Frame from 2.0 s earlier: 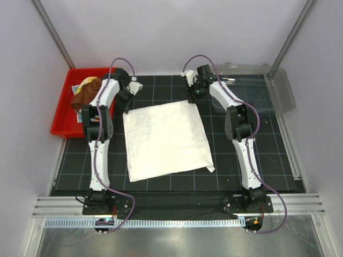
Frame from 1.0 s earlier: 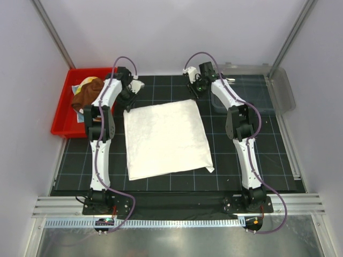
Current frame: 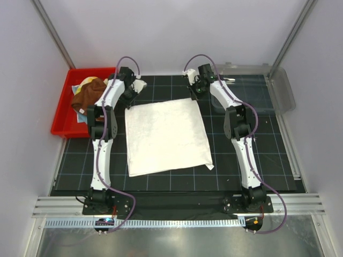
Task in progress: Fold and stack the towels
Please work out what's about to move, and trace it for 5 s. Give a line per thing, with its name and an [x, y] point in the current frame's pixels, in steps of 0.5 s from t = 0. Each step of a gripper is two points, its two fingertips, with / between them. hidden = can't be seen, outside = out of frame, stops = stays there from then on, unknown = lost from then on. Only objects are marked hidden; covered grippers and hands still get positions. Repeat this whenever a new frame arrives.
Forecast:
white towel: [167, 137] [167, 130] [167, 128] [168, 128] [168, 132] [169, 137] [169, 142] [170, 144] stops
robot's left gripper: [130, 108]/[130, 108] [130, 98]/[130, 98] [129, 96]/[129, 96] [129, 100]/[129, 100] [129, 105]/[129, 105] [132, 120]/[132, 120] [131, 136]/[131, 136] [128, 146]/[128, 146] [130, 154]/[133, 155] [135, 144]/[141, 144] [130, 158]/[136, 156]
robot's right gripper: [193, 99]/[193, 99] [198, 90]/[198, 90] [199, 90]/[200, 90] [202, 90]/[202, 90] [205, 100]/[206, 99] [209, 110]/[210, 110] [208, 127]/[209, 127] [210, 137]/[211, 137] [209, 145]/[212, 145] [206, 142]/[214, 143] [206, 153]/[212, 154]

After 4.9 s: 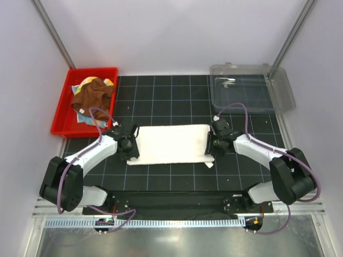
white towel: [170, 145] [170, 145] [170, 145] [170, 145] [170, 145] [170, 145] [169, 145] [175, 120] [182, 99] [192, 90] [205, 84]
robot's left gripper: [130, 158]/[137, 157] [137, 142]/[144, 138] [131, 151]/[140, 147] [132, 144]/[140, 140] [131, 146]/[139, 142] [131, 147]/[139, 142] [131, 146]/[139, 141] [138, 126]/[145, 122] [150, 103]/[156, 97] [141, 102]/[149, 94] [141, 104]/[150, 95]
robot's right gripper: [206, 153]/[212, 154] [191, 146]/[196, 147] [192, 160]/[197, 160] [202, 136]/[215, 138] [199, 141]/[210, 142] [199, 142]/[205, 143] [200, 141]/[201, 141] [199, 114]/[201, 114] [205, 86]/[207, 86] [222, 79]/[223, 79] [232, 77]/[234, 77]

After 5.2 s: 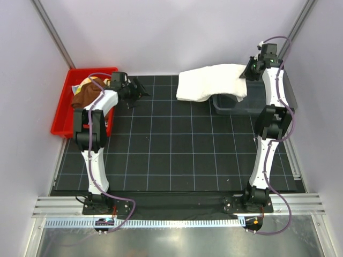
white towel: [212, 82] [220, 82] [228, 82] [232, 83] [234, 83] [236, 84] [243, 88] [247, 90] stops
robot's left gripper: [141, 104]/[150, 95] [141, 103]/[151, 94] [142, 102]/[152, 94] [145, 102]/[155, 94] [146, 99]/[156, 92] [147, 95]/[157, 88] [148, 94]/[158, 87] [148, 93]/[158, 86] [145, 96]/[156, 89] stops
robot's right gripper: [241, 78]/[243, 78] [254, 78]/[256, 79] [258, 82]/[260, 83] [263, 84]/[264, 85] [265, 86]/[266, 87] [268, 86]/[269, 87] [275, 84]/[276, 85] [275, 79]/[284, 85] [238, 78]/[241, 80] [229, 94]/[231, 95] [228, 105]/[231, 106]

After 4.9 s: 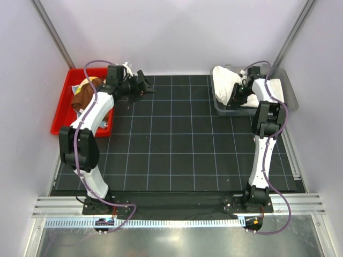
brown towel: [94, 100] [94, 100] [94, 100] [94, 100] [94, 100] [94, 100] [95, 100] [96, 100] [96, 100] [101, 92] [125, 111]
robot's left gripper: [144, 98]/[155, 91] [143, 97]/[154, 90] [141, 97]/[153, 91] [103, 84]/[118, 77] [88, 101]/[101, 97] [96, 96]/[97, 96] [99, 93]/[99, 93] [98, 92]/[104, 91] [100, 98]/[100, 98] [97, 79]/[97, 79] [148, 92]/[148, 92]
robot's right gripper: [228, 105]/[231, 106] [230, 98]/[234, 99] [224, 91]/[227, 92] [224, 99]/[228, 101] [217, 74]/[230, 78] [200, 77]/[212, 79] [200, 81]/[213, 83] [199, 83]/[212, 85] [199, 83]/[213, 85] [199, 85]/[212, 87] [200, 106]/[216, 105]

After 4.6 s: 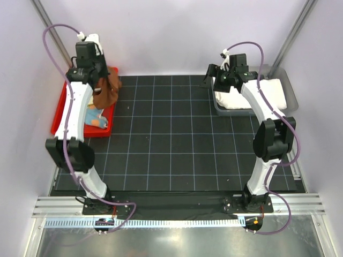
brown towel: [104, 87] [133, 120] [162, 152] [169, 159] [169, 159] [169, 159] [174, 157] stops
robot's left gripper: [106, 70]/[106, 70] [163, 115]/[163, 115] [165, 136]/[170, 135] [157, 138]/[163, 136] [160, 137]/[166, 135] [160, 137]/[166, 135] [153, 127]/[163, 125] [154, 133]/[162, 134] [157, 144]/[160, 147] [156, 147]/[161, 153] [156, 148]/[161, 154]
robot's right gripper: [200, 87]/[213, 90] [203, 118]/[217, 117] [183, 150]/[193, 146] [161, 160]/[168, 154] [162, 156]/[168, 151] [168, 152]/[169, 152] [200, 132]/[201, 132] [206, 139]/[207, 139] [207, 140]/[208, 140] [207, 138]/[207, 138] [206, 137]/[206, 137]

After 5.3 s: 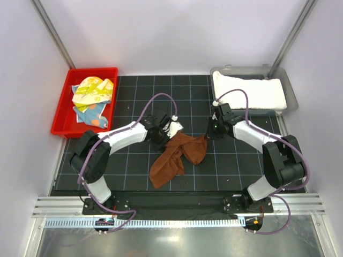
brown towel: [176, 158] [180, 134] [182, 111] [186, 123] [182, 125] [173, 121] [173, 126] [175, 131] [176, 136] [177, 138] [178, 141]
robot's left gripper: [160, 149]/[161, 149] [155, 100]/[155, 100] [137, 84]/[138, 84] [139, 93]/[139, 93] [143, 77]/[143, 78] [143, 82]/[143, 82] [143, 94]/[143, 94] [147, 113]/[147, 113] [149, 131]/[149, 131] [148, 147]/[148, 148] [146, 154]/[150, 156]
robot's right gripper: [206, 138]/[206, 138] [210, 87]/[211, 87] [221, 74]/[222, 74] [236, 83]/[236, 83] [205, 60]/[205, 60] [192, 74]/[193, 74] [192, 84]/[192, 84] [201, 98]/[201, 98] [203, 118]/[203, 118] [206, 131]/[206, 131] [204, 144]/[208, 144]

